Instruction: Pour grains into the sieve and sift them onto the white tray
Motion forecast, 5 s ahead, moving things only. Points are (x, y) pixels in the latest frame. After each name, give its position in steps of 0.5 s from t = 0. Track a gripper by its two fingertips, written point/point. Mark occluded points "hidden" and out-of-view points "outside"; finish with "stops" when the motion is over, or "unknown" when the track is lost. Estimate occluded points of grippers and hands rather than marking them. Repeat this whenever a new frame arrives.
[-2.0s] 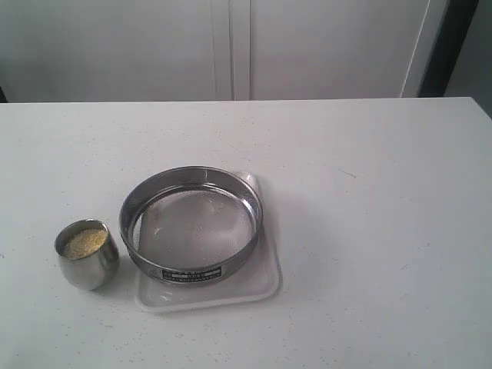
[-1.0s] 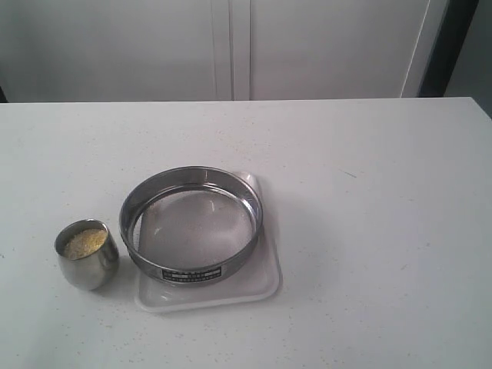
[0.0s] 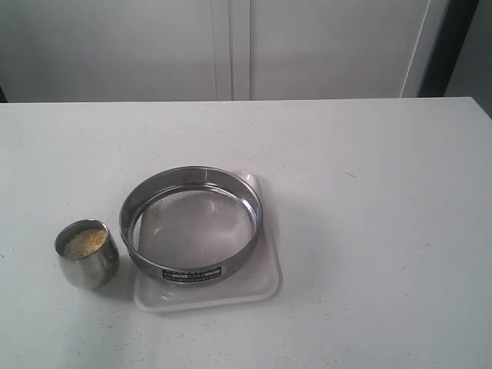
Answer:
robot's left gripper: outside outside/(31, 133) (15, 160)/(79, 170) (46, 168)/(103, 193) (29, 158)/(92, 181) (40, 136)/(97, 156) (74, 169)/(114, 208) (73, 214)/(112, 245) (77, 229)/(114, 260) (78, 237)/(115, 266) (78, 243)/(116, 272)

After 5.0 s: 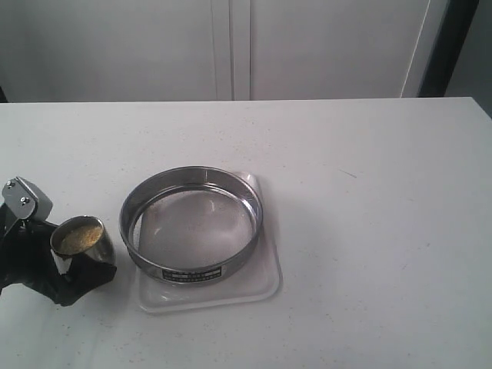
small steel cup: (83, 249) (82, 247) (71, 234) (51, 201) (36, 169) (50, 148) (80, 136) (111, 129) (118, 142) (108, 168) (106, 174)
yellow and white grains: (81, 244) (80, 243) (69, 230) (48, 198) (32, 166) (49, 145) (82, 134) (114, 126) (122, 140) (114, 165) (115, 172)
robot's left gripper: (78, 243)/(116, 272) (84, 242)/(113, 269) (71, 233)/(102, 261) (52, 190)/(91, 215) (24, 172)/(73, 193) (37, 140)/(91, 166) (66, 118)/(121, 148) (115, 133)/(164, 163) (94, 110)/(145, 145) (104, 149)/(152, 185) (88, 152)/(129, 198)

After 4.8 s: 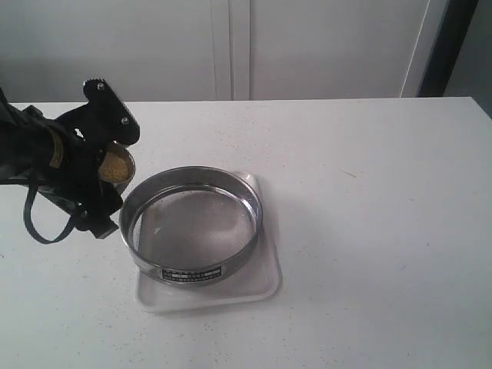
small steel cup: (101, 172) (113, 177) (124, 181) (133, 184) (135, 182) (133, 183) (135, 196) (136, 194) (139, 190) (142, 186) (144, 181)
yellow and white grains: (109, 170) (123, 175) (136, 181) (146, 185) (149, 182) (148, 183) (150, 197) (153, 199) (158, 197) (162, 195) (166, 194)
robot's left gripper: (82, 158)/(124, 203) (95, 157)/(129, 207) (103, 162)/(133, 213) (117, 169)/(141, 221) (123, 161)/(147, 212) (120, 162)/(144, 214) (122, 180)/(143, 230) (125, 173)/(142, 225) (132, 169)/(146, 221) (136, 161)/(145, 215) (141, 156)/(147, 210)

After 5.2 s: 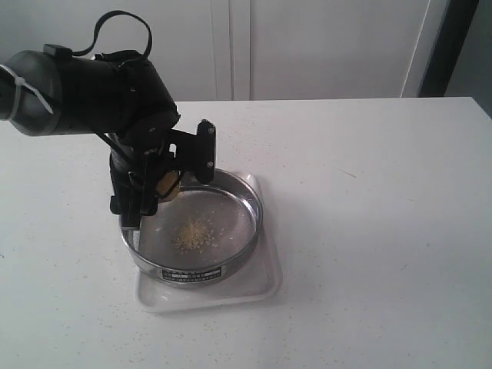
small steel cup: (145, 179) (150, 174) (155, 168) (161, 162) (161, 158) (161, 160) (161, 164) (161, 162) (160, 155) (157, 149) (156, 147)
yellow and white grains: (167, 193) (172, 194) (178, 194) (184, 197) (186, 199) (187, 204) (188, 208) (190, 211) (192, 213) (193, 215) (192, 218)
robot's left gripper: (144, 155)/(147, 209) (151, 151)/(151, 205) (154, 142)/(151, 196) (164, 134)/(156, 188) (166, 130)/(154, 183) (167, 129)/(153, 182) (168, 137)/(151, 188) (169, 135)/(150, 185) (177, 124)/(153, 172) (177, 119)/(148, 163) (177, 118)/(148, 163)

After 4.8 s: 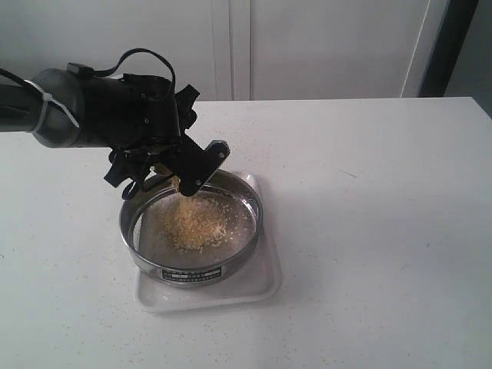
small steel cup: (155, 147) (156, 147) (162, 146) (168, 144) (167, 143) (157, 142) (151, 141) (148, 137) (148, 132) (149, 128) (151, 120)
robot's left gripper: (177, 118)/(148, 163) (178, 118)/(149, 163) (181, 117)/(152, 161) (191, 116)/(162, 160) (191, 117)/(157, 158) (190, 120)/(150, 156) (185, 121)/(142, 154) (174, 117)/(127, 146) (182, 110)/(132, 136) (186, 110)/(135, 135) (176, 100)/(122, 123)

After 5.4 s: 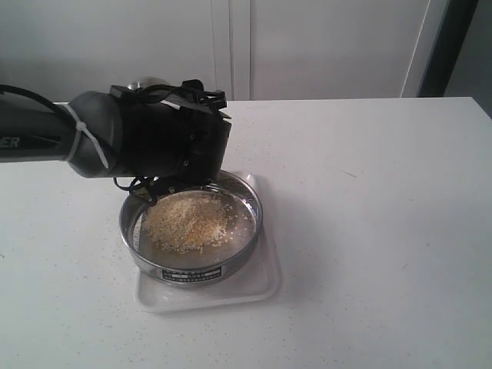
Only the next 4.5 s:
small steel cup: (152, 113) (146, 108) (147, 113) (145, 135) (131, 138) (97, 113) (50, 94) (52, 93) (47, 76) (58, 37)
robot's left gripper: (183, 92)/(127, 112) (175, 86)/(117, 104) (176, 92)/(120, 111) (168, 120)/(119, 151) (150, 103)/(125, 155) (75, 69)/(96, 126) (27, 60)/(61, 114) (27, 60)/(60, 114) (36, 57)/(70, 109) (24, 19)/(90, 40)

